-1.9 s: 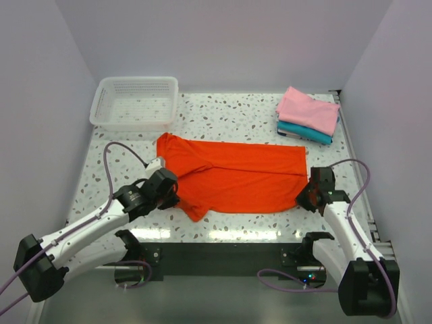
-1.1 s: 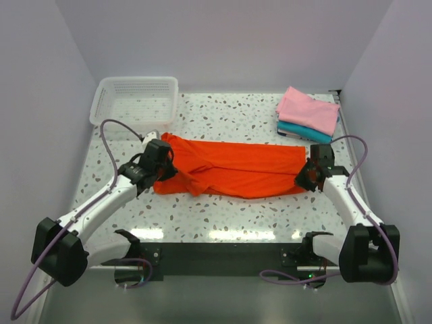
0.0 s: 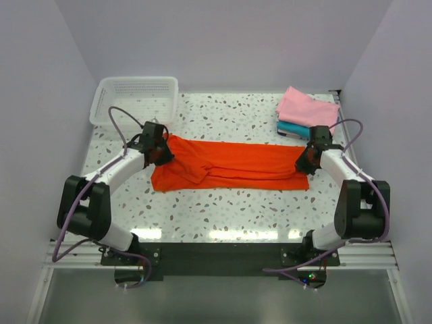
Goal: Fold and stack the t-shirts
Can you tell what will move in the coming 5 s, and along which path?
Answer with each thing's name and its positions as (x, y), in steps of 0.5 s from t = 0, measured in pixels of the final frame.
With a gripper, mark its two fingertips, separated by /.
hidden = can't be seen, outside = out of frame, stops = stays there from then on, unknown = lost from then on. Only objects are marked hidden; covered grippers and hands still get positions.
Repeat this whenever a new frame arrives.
robot's left gripper: (172, 159)/(172, 159) (160, 156)/(178, 146) (165, 171)/(184, 162) (169, 179)/(188, 169) (165, 179)/(184, 169) (160, 181)/(180, 171) (165, 179)/(182, 171) (170, 172)/(178, 168) (174, 167)/(175, 167) (179, 154)/(180, 153) (170, 155)/(190, 147)
robot's right gripper: (297, 169)/(299, 170) (295, 153)/(311, 164) (278, 165)/(299, 173) (268, 174)/(288, 181) (278, 156)/(298, 165) (277, 141)/(299, 149) (266, 168)/(287, 173) (269, 172)/(290, 176) (270, 174)/(292, 178) (272, 174)/(294, 177) (271, 170)/(293, 172)

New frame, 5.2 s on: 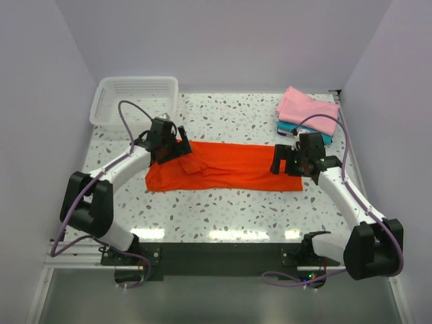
orange t-shirt: (224, 166) (224, 166) (224, 166) (224, 166) (225, 165) (225, 165) (225, 165) (225, 165) (225, 165) (225, 165) (233, 171)
robot's left gripper: (172, 159)/(192, 151) (179, 170)/(199, 162) (184, 170)/(203, 162) (189, 165)/(208, 157) (196, 156)/(214, 148) (197, 151)/(215, 143) (195, 155)/(214, 148) (203, 161)/(223, 155) (200, 159)/(220, 153) (180, 161)/(200, 153) (193, 156)/(212, 149)
robot's right gripper: (271, 170)/(293, 171) (271, 169)/(293, 171) (271, 169)/(293, 171) (271, 169)/(293, 170) (271, 169)/(293, 171) (271, 169)/(293, 171) (271, 169)/(293, 171) (272, 170)/(294, 171) (269, 168)/(291, 171) (259, 160)/(278, 163) (253, 185)/(273, 188)

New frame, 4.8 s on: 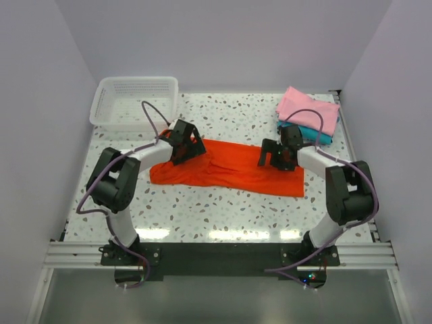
orange t-shirt: (226, 165) (247, 183) (244, 184) (242, 182) (238, 180) (237, 179) (235, 174) (231, 167) stops
robot's left gripper: (185, 161)/(204, 153) (224, 144)/(242, 138) (242, 138)/(259, 133) (232, 133)/(250, 126) (197, 110)/(219, 106) (173, 188)/(193, 183) (174, 185)/(194, 179) (178, 189)/(198, 184) (194, 220)/(213, 219) (206, 228)/(215, 228) (213, 230)/(213, 230)
robot's right gripper: (258, 166)/(278, 170) (243, 223)/(263, 221) (217, 240)/(237, 230) (226, 222)/(248, 213) (229, 186)/(253, 181) (220, 180)/(241, 175) (212, 170)/(233, 166) (207, 163)/(228, 160) (235, 167)/(258, 168) (250, 176)/(274, 179) (255, 195)/(279, 198)

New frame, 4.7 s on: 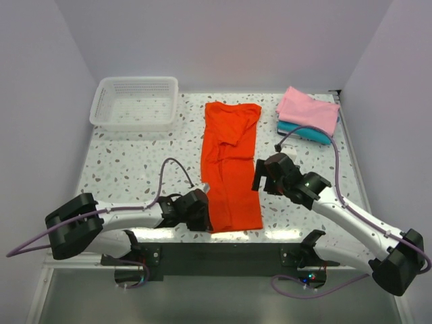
orange t-shirt: (231, 166) (231, 167) (232, 167) (232, 169) (232, 173) (232, 172) (232, 158) (232, 151) stops
robot's left gripper: (210, 229)/(212, 229) (213, 230)/(213, 230) (211, 231)/(211, 231) (210, 233)/(210, 233) (203, 237)/(203, 237) (207, 230)/(207, 230) (207, 196)/(207, 196) (211, 166)/(211, 166) (210, 155)/(211, 155) (210, 155)/(210, 155) (207, 156)/(213, 155)
robot's right gripper: (253, 183)/(278, 186) (253, 214)/(276, 217) (252, 223)/(264, 225) (257, 232)/(258, 232) (256, 238)/(256, 238) (258, 229)/(258, 229) (256, 192)/(256, 192) (256, 165)/(256, 165) (256, 157)/(256, 157) stops

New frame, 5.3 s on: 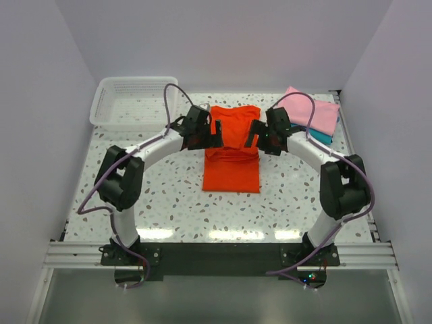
robot's left gripper: (202, 147)/(222, 145) (187, 154)/(208, 152) (170, 185)/(191, 181) (171, 192)/(191, 188) (173, 193)/(193, 189) (175, 193)/(195, 189) (173, 194)/(193, 190) (178, 194)/(197, 189) (192, 190)/(205, 187) (201, 189)/(206, 188) (205, 188)/(205, 188)
robot's right gripper: (246, 146)/(264, 152) (241, 152)/(261, 157) (218, 167)/(237, 168) (209, 155)/(229, 156) (208, 141)/(227, 142) (202, 147)/(221, 146) (192, 147)/(210, 147) (206, 142)/(225, 142) (254, 166)/(277, 171) (260, 172)/(283, 178) (254, 181)/(276, 186)

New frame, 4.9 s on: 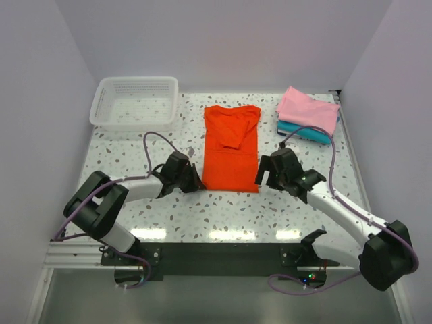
orange t-shirt: (232, 148) (232, 148) (232, 148) (230, 162) (231, 176) (232, 186) (232, 171) (232, 166) (231, 162) stops
robot's left gripper: (205, 188)/(205, 188) (204, 188)/(204, 188) (204, 188)/(204, 188) (201, 201)/(201, 201) (198, 233)/(199, 233) (203, 228)/(203, 228) (201, 184)/(201, 184) (201, 151)/(201, 151) (201, 140)/(201, 140) (203, 137)/(203, 137) (197, 140)/(212, 136)
robot's right gripper: (256, 178)/(279, 183) (251, 188)/(263, 191) (253, 191)/(255, 191) (254, 204)/(254, 205) (259, 231)/(259, 231) (265, 230)/(265, 230) (263, 186)/(264, 186) (261, 153)/(262, 153) (257, 140)/(258, 140) (256, 139)/(256, 139) (252, 138)/(257, 140)

